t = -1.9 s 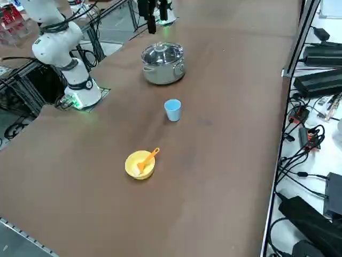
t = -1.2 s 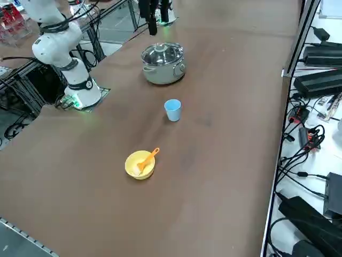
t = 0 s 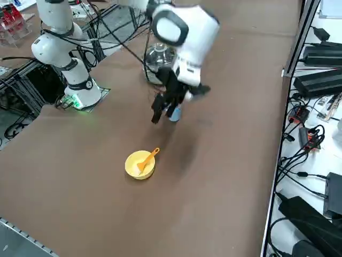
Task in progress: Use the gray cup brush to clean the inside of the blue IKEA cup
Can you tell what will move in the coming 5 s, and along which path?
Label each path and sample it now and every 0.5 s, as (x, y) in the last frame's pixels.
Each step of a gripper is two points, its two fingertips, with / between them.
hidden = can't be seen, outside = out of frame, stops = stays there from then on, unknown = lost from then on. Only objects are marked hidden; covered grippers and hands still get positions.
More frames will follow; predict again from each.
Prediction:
gripper: (154, 122)/(168, 116) (158, 136)/(170, 135) (157, 145)/(167, 146) (155, 149)/(164, 150) (154, 151)/(162, 152) (154, 152)/(160, 154) (154, 153)/(159, 154) (152, 153)/(157, 154) (152, 153)/(157, 154) (154, 153)/(155, 154) (157, 152)/(158, 152)

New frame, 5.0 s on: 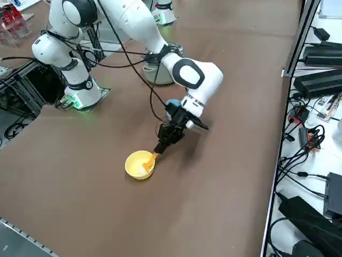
orange brush with white bristles: (149, 163) (155, 143) (160, 123) (166, 103) (171, 95) (175, 87) (177, 87) (174, 94) (173, 98) (171, 102) (172, 105)
gripper: (157, 152)/(158, 152) (160, 142)/(160, 142) (164, 121)/(164, 121) (174, 87)/(175, 87) (183, 63)/(183, 63) (182, 63)/(182, 62) (181, 79)/(181, 78) (177, 83)/(178, 83) (177, 88)/(178, 87) (173, 92)/(174, 91) (173, 96)/(174, 96)

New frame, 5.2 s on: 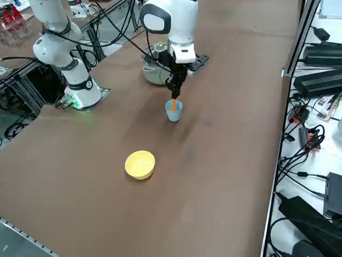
gripper: (175, 97)/(176, 97) (180, 94)/(180, 93) (175, 92)/(175, 91) (170, 93)/(171, 92) (170, 96)/(170, 96) (174, 94)/(175, 94) (177, 91)/(177, 91) (172, 92)/(173, 92) (171, 94)/(171, 94) (176, 96)/(177, 96) (180, 94)/(181, 94)

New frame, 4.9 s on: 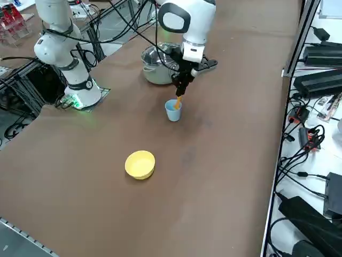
orange brush with white bristles: (177, 105) (174, 104) (172, 102) (172, 104) (171, 105) (170, 101) (169, 97) (160, 115) (149, 142) (143, 157) (142, 161)
gripper: (180, 95)/(180, 95) (180, 91)/(181, 91) (175, 92)/(175, 91) (173, 95)/(173, 95) (177, 96)/(178, 96) (184, 91)/(185, 91) (176, 84)/(177, 84) (161, 99)/(162, 99) (154, 135)/(154, 135) (148, 144)/(149, 144) (148, 148)/(148, 148)

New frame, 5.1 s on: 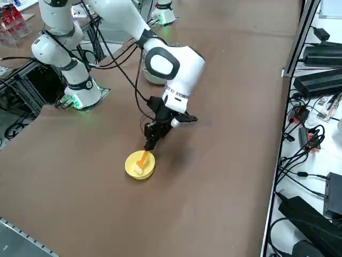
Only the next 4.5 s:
gripper: (148, 149)/(148, 149) (146, 150)/(147, 150) (146, 151)/(148, 151) (143, 149)/(155, 148) (154, 131)/(169, 129) (161, 105)/(176, 100) (168, 82)/(182, 72) (166, 56)/(180, 43) (168, 40)/(181, 28) (156, 35)/(168, 22)

